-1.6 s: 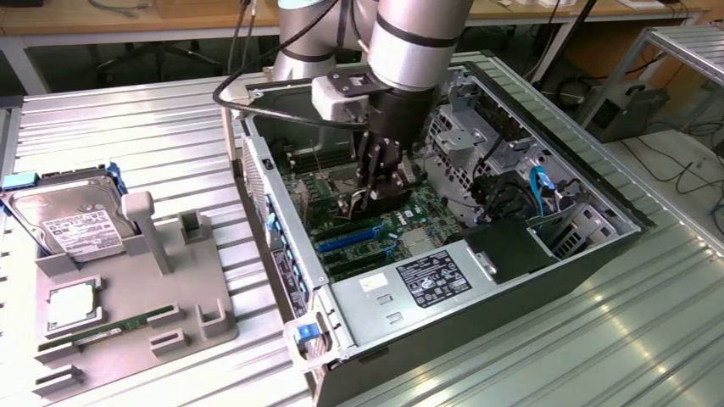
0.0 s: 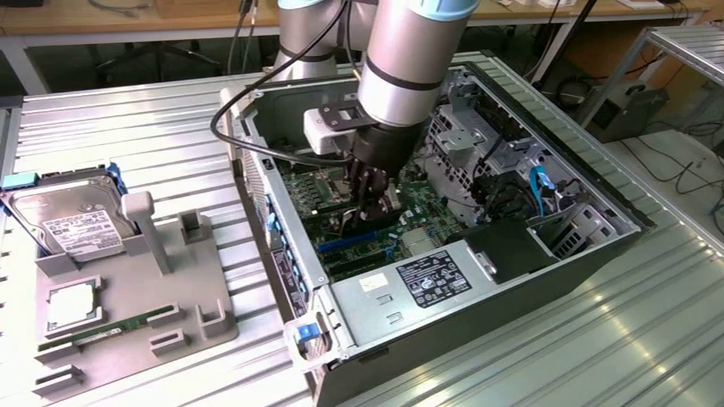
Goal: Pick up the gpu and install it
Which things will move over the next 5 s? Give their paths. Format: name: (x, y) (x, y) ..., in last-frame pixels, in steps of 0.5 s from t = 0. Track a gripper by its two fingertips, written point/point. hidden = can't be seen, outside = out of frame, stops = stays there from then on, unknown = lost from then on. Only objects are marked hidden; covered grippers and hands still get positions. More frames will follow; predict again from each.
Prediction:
gripper: (356, 214)/(361, 224) (355, 215)/(360, 224) (352, 217)/(357, 226) (350, 218)/(355, 228) (349, 219)/(354, 229) (350, 218)/(355, 227) (350, 218)/(355, 227) (349, 216)/(356, 230) (349, 213)/(357, 230) (350, 205)/(359, 222) (349, 200)/(358, 216)

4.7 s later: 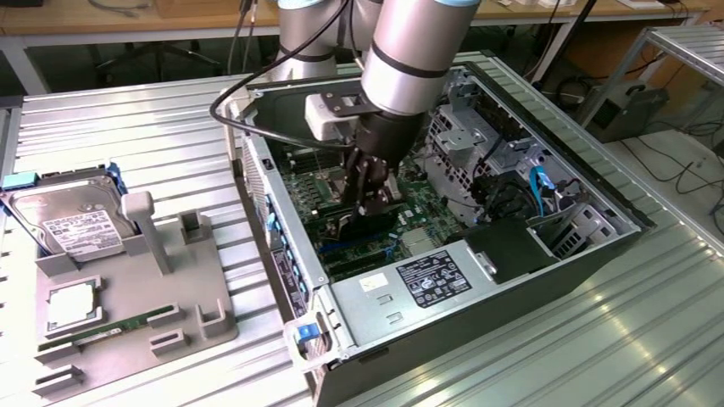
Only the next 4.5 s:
gripper: (350, 202)/(359, 219) (349, 201)/(355, 213) (348, 208)/(349, 209) (348, 211)/(349, 212) (348, 212)/(349, 213) (348, 214)/(349, 214) (349, 215)/(349, 215) (348, 216)/(348, 216) (347, 217)/(347, 217) (349, 207)/(349, 208)

